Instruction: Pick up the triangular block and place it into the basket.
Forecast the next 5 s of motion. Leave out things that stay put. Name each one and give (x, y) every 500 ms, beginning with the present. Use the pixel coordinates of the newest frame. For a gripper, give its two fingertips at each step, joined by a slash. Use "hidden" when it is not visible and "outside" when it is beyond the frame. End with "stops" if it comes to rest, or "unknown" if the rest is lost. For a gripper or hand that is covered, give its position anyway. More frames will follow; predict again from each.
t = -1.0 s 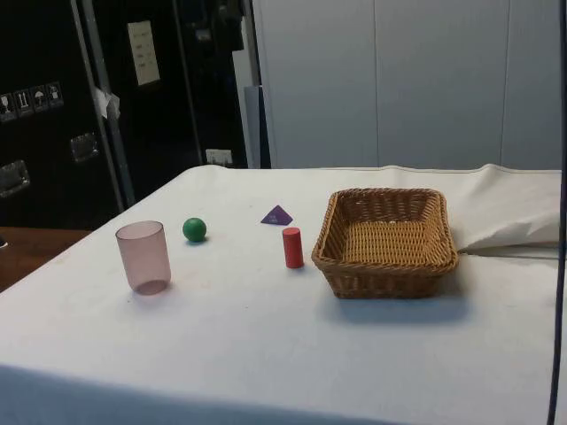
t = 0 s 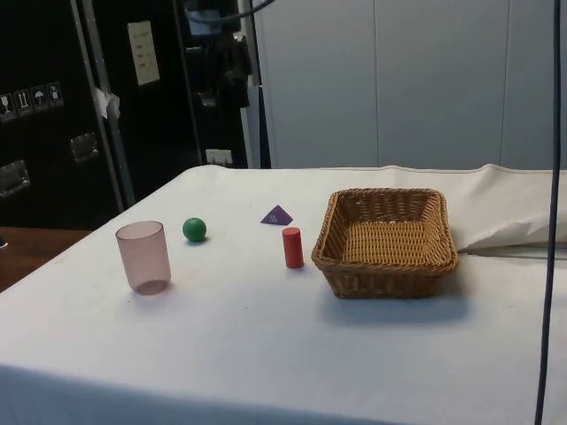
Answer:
purple triangular block: (277, 216) (277, 216) (277, 216) (277, 216) (277, 216) (277, 216) (277, 216) (276, 209) (273, 198) (272, 182) (291, 166)
black robot gripper: (213, 119)/(243, 105) (229, 132)/(254, 117) (244, 146)/(266, 129) (256, 167)/(274, 148) (262, 186)/(279, 167) (265, 200)/(281, 183) (268, 214)/(283, 198) (269, 212)/(282, 199) (269, 199)/(278, 190) (269, 182)/(276, 175) (289, 166)/(294, 160)

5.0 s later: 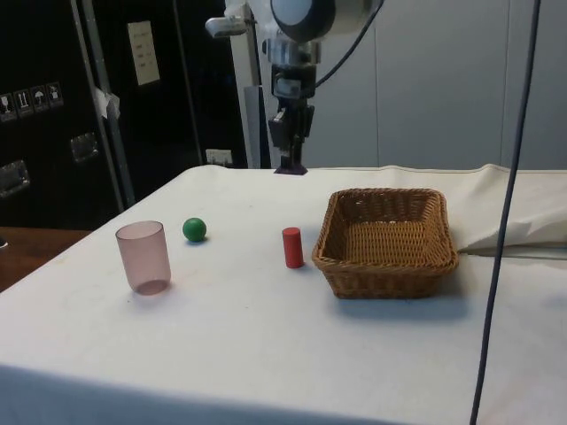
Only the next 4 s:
purple triangular block: (291, 166) (308, 159) (325, 162) (343, 174) (360, 195) (375, 220) (383, 238) stops
black robot gripper: (289, 166)/(294, 160) (306, 159)/(311, 154) (322, 162)/(328, 157) (341, 174)/(346, 168) (359, 194)/(362, 188) (375, 221)/(377, 212) (383, 238)/(385, 223) (372, 227)/(376, 205) (342, 198)/(350, 180)

